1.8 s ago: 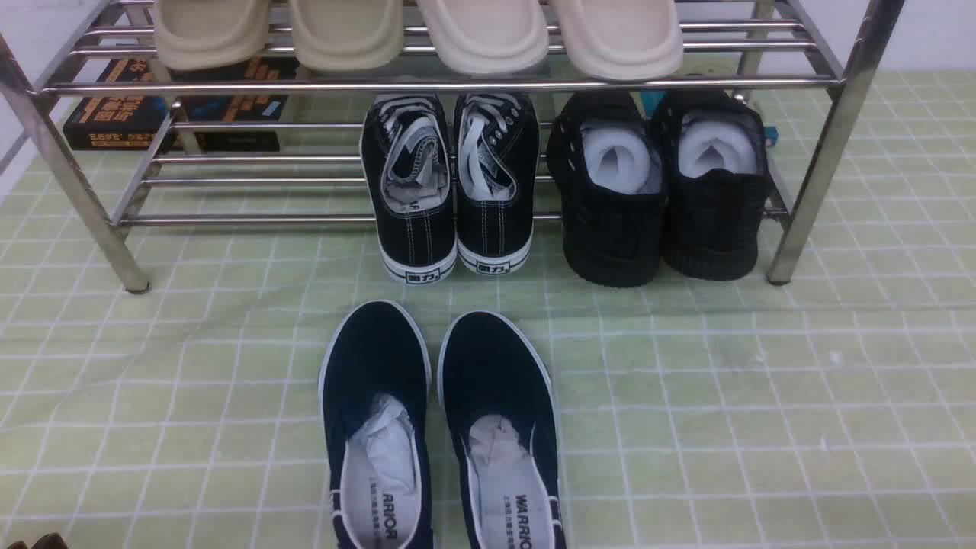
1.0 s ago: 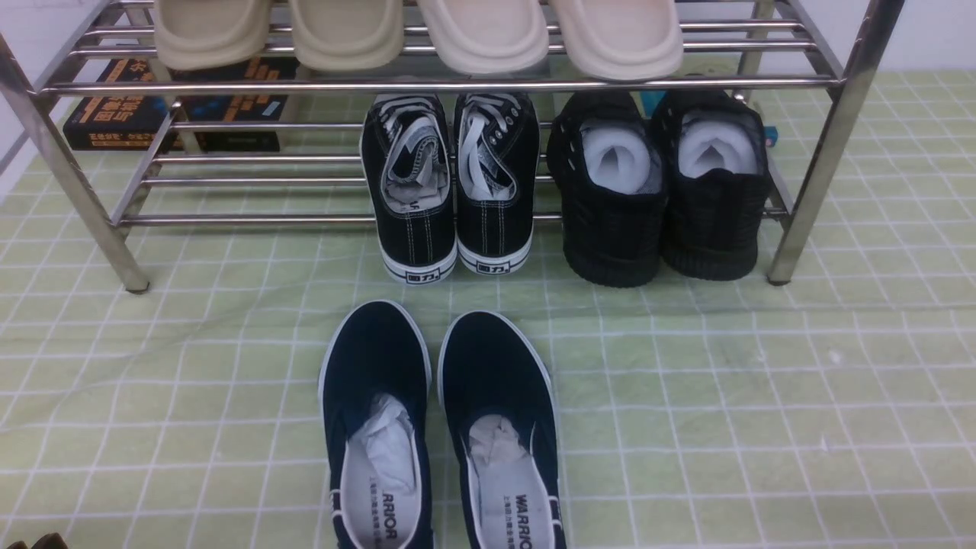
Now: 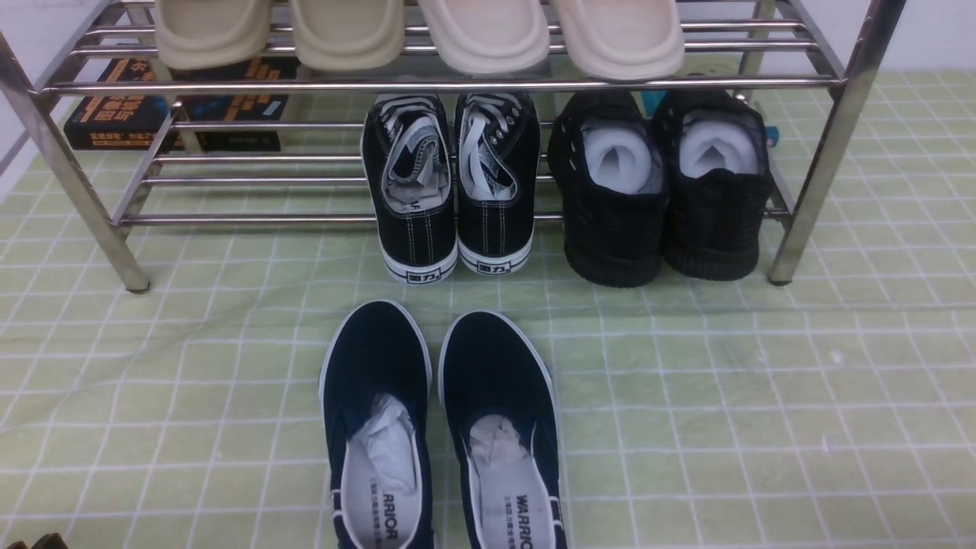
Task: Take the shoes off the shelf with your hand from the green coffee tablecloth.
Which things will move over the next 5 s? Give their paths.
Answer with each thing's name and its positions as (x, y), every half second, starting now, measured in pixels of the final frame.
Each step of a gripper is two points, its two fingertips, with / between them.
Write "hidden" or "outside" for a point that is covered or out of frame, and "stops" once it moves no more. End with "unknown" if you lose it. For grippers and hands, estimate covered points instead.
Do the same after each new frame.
black knit sneaker: (608, 189) (608, 189) (608, 189) (608, 189) (608, 189) (613, 189) (638, 193) (678, 247) (677, 340) (660, 373) (641, 393)
robot's right gripper: outside outside (799, 405)/(801, 405) (607, 202)/(638, 195) (558, 185)/(602, 171) (568, 201)/(598, 193) (618, 150)/(620, 149) (656, 196)/(659, 195) (669, 361)/(673, 359) (627, 354)/(632, 352) (604, 400)/(609, 398)

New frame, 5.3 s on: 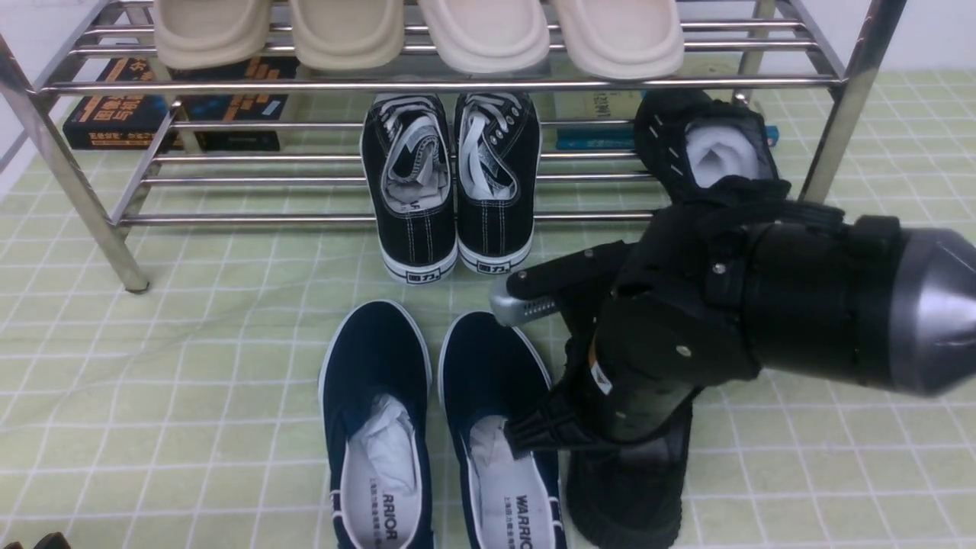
black knit sneaker: (714, 186) (714, 186) (714, 186) (714, 186) (714, 186) (716, 186) (763, 207) (811, 264) (849, 356) (842, 386) (809, 391)
robot's right gripper: (581, 441)/(600, 434) (614, 306)/(681, 269) (717, 278)/(735, 268) (761, 245)/(763, 245) (667, 175)/(715, 158) (671, 198)/(692, 187) (732, 179)/(734, 178) (792, 210)/(795, 209) (873, 365)/(876, 364) (836, 339)/(840, 337) (773, 401)/(777, 399)

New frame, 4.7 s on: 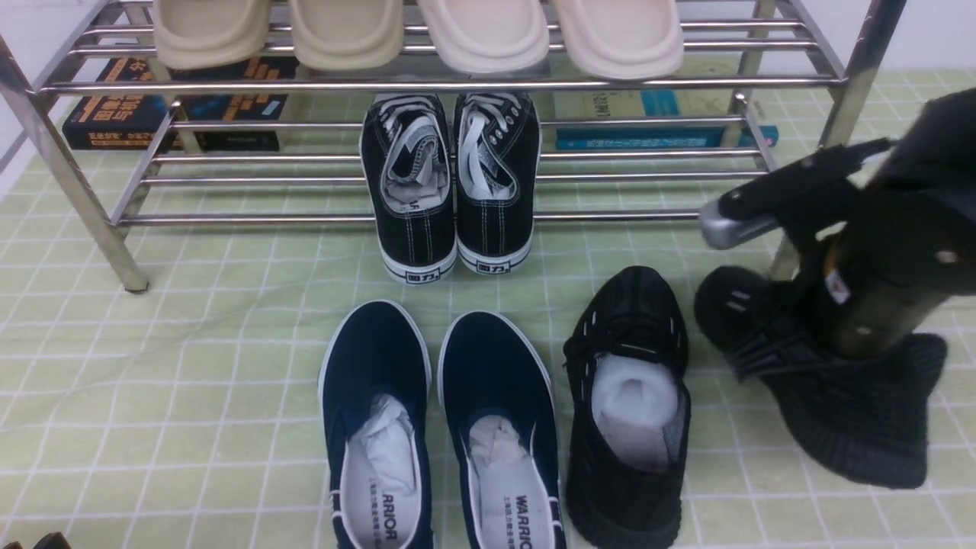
black knit sneaker: (828, 380) (796, 398) (770, 413) stops
robot's right gripper: (810, 352)/(814, 350) (757, 415)/(763, 413) (704, 426)/(741, 422) (707, 353)/(763, 330) (966, 432)/outside (913, 463)/(920, 457) (898, 455)/(905, 450) (905, 462)/(913, 456) outside outside outside

